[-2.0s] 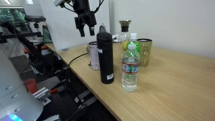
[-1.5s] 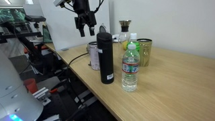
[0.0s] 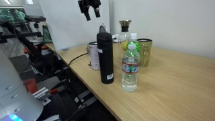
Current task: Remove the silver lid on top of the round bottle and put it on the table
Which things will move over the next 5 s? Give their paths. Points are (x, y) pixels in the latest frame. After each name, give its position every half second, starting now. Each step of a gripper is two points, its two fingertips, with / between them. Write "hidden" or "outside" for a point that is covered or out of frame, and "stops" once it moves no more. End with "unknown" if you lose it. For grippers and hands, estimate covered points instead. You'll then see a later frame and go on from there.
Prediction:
gripper: (98, 17)/(89, 20) (100, 17)/(91, 20) (100, 17)/(91, 20) (102, 5)/(95, 9) outside/(111, 4) (118, 0)/(112, 5) (119, 3)/(114, 6) (122, 8)/(118, 10) (123, 11)/(120, 12) (124, 14)/(120, 16) (124, 16)/(121, 18)

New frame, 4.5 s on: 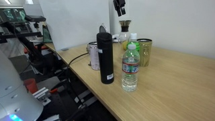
silver lid: (125, 22) (125, 22) (125, 22) (125, 22) (125, 22) (125, 22) (125, 22) (126, 20) (125, 13) (117, 18) (107, 26)
gripper: (124, 14)/(120, 16) (124, 16)/(121, 17) (125, 17)/(123, 17) (126, 19)/(125, 19) (126, 22)/(125, 22) (125, 23)/(125, 23) (125, 22)/(125, 22) (126, 18)/(126, 18) (126, 11)/(126, 11) (115, 8)/(115, 8) (107, 24)/(107, 24)

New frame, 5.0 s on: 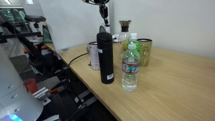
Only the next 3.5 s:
gripper: (107, 24)/(107, 24) (103, 39)/(103, 39) (99, 46)/(99, 45) (97, 49)/(97, 49) (98, 50)/(97, 50) (100, 50)/(96, 49) (103, 40)/(96, 40) (103, 34)/(96, 34)

